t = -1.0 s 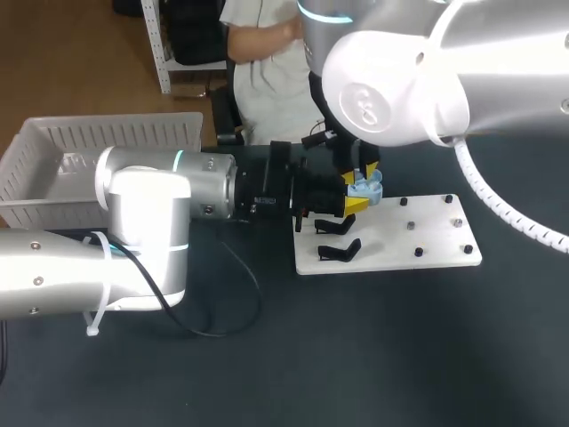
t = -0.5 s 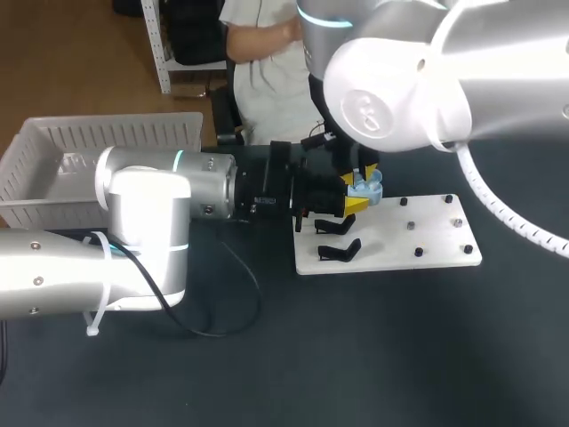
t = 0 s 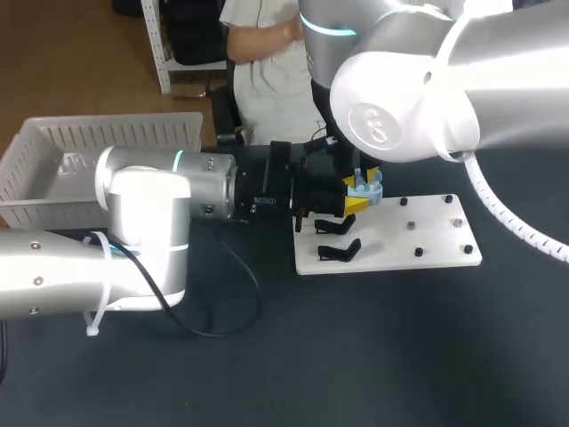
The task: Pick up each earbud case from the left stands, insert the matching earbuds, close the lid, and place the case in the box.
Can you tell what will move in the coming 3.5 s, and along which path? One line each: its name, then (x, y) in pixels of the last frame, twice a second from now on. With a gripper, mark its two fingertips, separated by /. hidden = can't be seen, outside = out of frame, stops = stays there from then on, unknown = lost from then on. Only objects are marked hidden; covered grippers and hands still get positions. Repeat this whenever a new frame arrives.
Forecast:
light blue earbud case: (365, 188) (365, 188) (365, 188) (365, 188) (365, 188) (365, 189) (364, 191) (303, 163)
robot's left gripper: (367, 189)/(367, 200) (367, 189)/(367, 200) (367, 189)/(367, 200) (367, 189)/(367, 200) (367, 189)/(367, 200) (367, 189)/(367, 200) (367, 189)/(367, 200) (315, 163)/(317, 174)
robot's right gripper: (357, 184)/(367, 180) (357, 184)/(367, 181) (357, 186)/(367, 182) (346, 188)/(373, 178) (359, 150)/(418, 147) (375, 168)/(432, 167) (381, 150)/(440, 151) (421, 138)/(483, 150)

